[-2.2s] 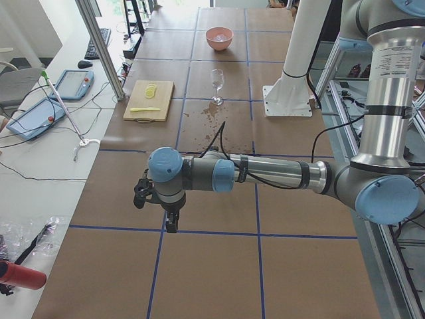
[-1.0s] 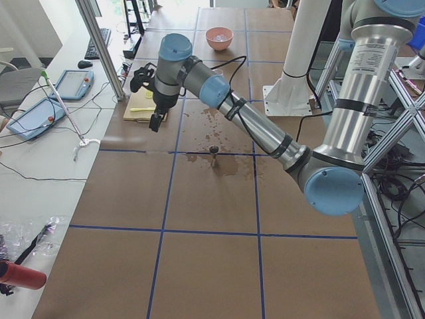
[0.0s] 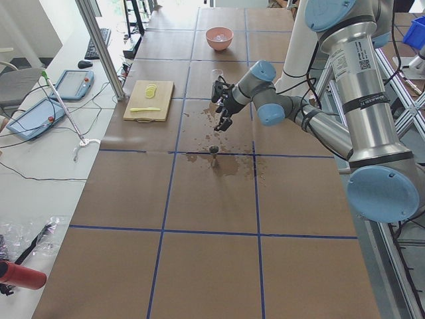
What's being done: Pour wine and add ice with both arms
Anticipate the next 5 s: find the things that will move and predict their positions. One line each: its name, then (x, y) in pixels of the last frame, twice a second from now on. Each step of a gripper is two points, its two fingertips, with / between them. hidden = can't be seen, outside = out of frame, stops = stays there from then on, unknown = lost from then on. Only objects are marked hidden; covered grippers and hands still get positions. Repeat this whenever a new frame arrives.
steel jigger: (214, 156) (214, 156) (214, 156) (214, 156) (214, 156) (214, 156) (214, 156) (213, 153) (212, 150) (209, 140) (204, 123)
robot's left gripper: (214, 129)/(216, 112) (229, 145)/(227, 129) (229, 155)/(227, 140) (222, 160)/(220, 146) (217, 163)/(215, 149) (213, 163)/(212, 149) (212, 165)/(210, 153) (210, 163)/(209, 157) (209, 157)/(208, 154) (205, 148)/(205, 144) (199, 133)/(199, 130)
robot's right gripper: (206, 6)/(206, 2) (205, 6)/(206, 2) (204, 7)/(205, 3) (203, 8)/(204, 4) (203, 8)/(204, 4) (203, 8)/(204, 4) (203, 8)/(204, 5) (203, 8)/(204, 4) (203, 8)/(204, 4) (203, 9)/(204, 5) (203, 17)/(205, 13)

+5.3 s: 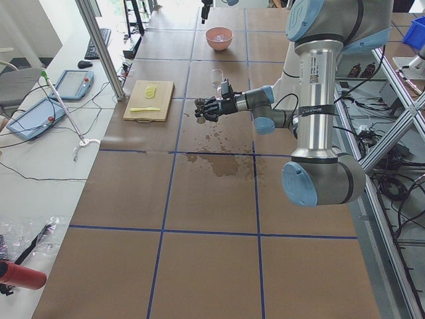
steel jigger: (200, 111) (197, 98) (202, 87) (207, 76) (211, 70) stops
robot's left gripper: (195, 117)/(195, 114) (192, 98)/(192, 95) (194, 82)/(196, 79) (202, 75)/(204, 73) (208, 74)/(210, 73) (207, 72)/(209, 72) (206, 74)/(208, 75) (206, 73)/(208, 75) (206, 72)/(207, 75) stops
robot's right gripper: (203, 25)/(206, 21) (207, 33)/(210, 28) (211, 35)/(214, 31) stops

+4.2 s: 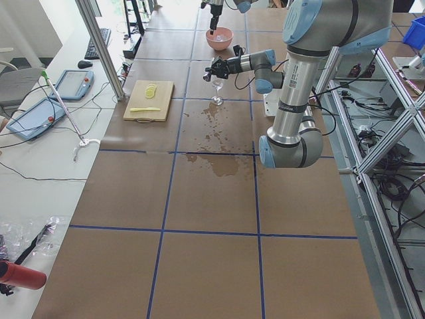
steel jigger: (211, 70) (211, 68) (212, 66) (213, 66) (214, 66) (214, 65) (214, 74) (213, 82) (214, 91) (215, 102) (216, 111)
robot's left gripper: (205, 71)/(206, 74) (204, 69)/(205, 73) (205, 69)/(206, 72) (206, 69)/(207, 72) (208, 68)/(210, 69) (208, 67)/(210, 66) (207, 71)/(209, 69) (207, 83)/(208, 81) (209, 93)/(210, 92) (210, 108)/(211, 106) (210, 115)/(211, 112)
robot's right gripper: (212, 36)/(214, 32) (212, 36)/(214, 32) (212, 36)/(214, 32) (211, 36)/(214, 32) (211, 36)/(214, 32) (211, 36)/(214, 32) (211, 37)/(214, 32) (211, 37)/(214, 32) (211, 37)/(214, 32) (215, 37)/(217, 32) (219, 41)/(221, 35)

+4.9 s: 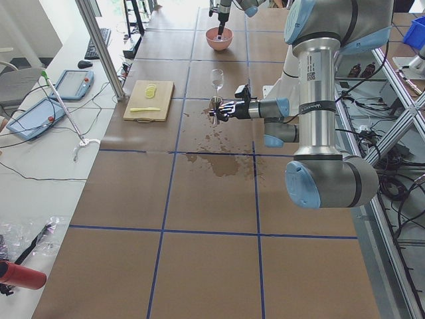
steel jigger: (216, 111) (215, 112) (214, 113) (214, 114) (214, 114) (214, 115) (214, 123) (213, 134) (213, 138) (212, 141) (211, 144)
clear ice cube: (220, 38) (220, 38) (220, 38) (219, 38) (218, 38) (217, 37) (215, 33) (213, 28) (211, 27) (208, 26) (207, 26)
robot's left gripper: (210, 114)/(211, 112) (209, 116)/(211, 113) (209, 116)/(210, 114) (209, 117)/(210, 115) (209, 118)/(210, 116) (209, 118)/(210, 116) (209, 123)/(210, 121) (209, 139)/(210, 136) (208, 143)/(209, 140) (208, 146)/(209, 142) (208, 148)/(208, 145)
robot's right gripper: (219, 41)/(221, 35) (219, 42)/(221, 37) (219, 43)/(220, 39) (218, 42)/(220, 39) (218, 42)/(219, 39) (217, 39)/(218, 37) (214, 33)/(214, 32) (212, 29)/(213, 28) (208, 28)/(209, 28) stops

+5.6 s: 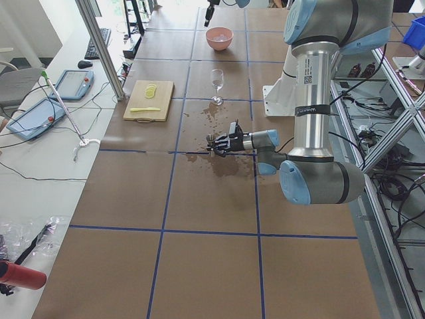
clear ice cube: (207, 26) (207, 26) (207, 26) (207, 26) (207, 26) (207, 26) (207, 26) (207, 26) (207, 26) (207, 28) (208, 36)
robot's left gripper: (207, 150)/(208, 147) (206, 151)/(207, 148) (207, 152)/(207, 149) (206, 152)/(207, 149) (206, 153)/(207, 149) (205, 155)/(207, 148) (204, 159)/(208, 146) (207, 158)/(211, 145) (213, 158)/(217, 144) (221, 156)/(227, 142) (223, 152)/(227, 137)

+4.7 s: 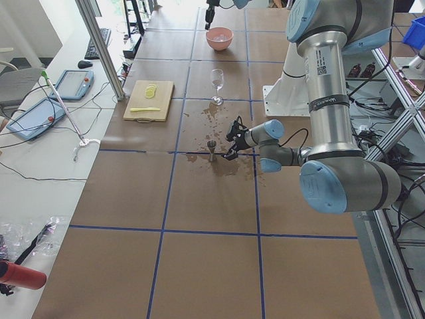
clear ice cube: (207, 29) (208, 40) (210, 52) (212, 59) (214, 61) (216, 64) (217, 72) (217, 82) stops
robot's left gripper: (223, 155)/(228, 141) (222, 152)/(227, 137) (211, 157)/(218, 142) (202, 163)/(210, 147) (200, 164)/(208, 148) (199, 164)/(207, 148) (198, 164)/(207, 147) (194, 171)/(204, 155) (166, 174)/(178, 159) (159, 189)/(168, 169) (162, 209)/(170, 186)
robot's right gripper: (206, 32)/(207, 32) (206, 39)/(207, 39) (209, 53)/(210, 52) (211, 63)/(212, 63) (215, 67)/(216, 66) (217, 68)/(217, 67) (216, 65)/(219, 63) (208, 54)/(212, 50) (202, 44)/(204, 36) (198, 25)/(198, 17) (202, 11)/(201, 4)

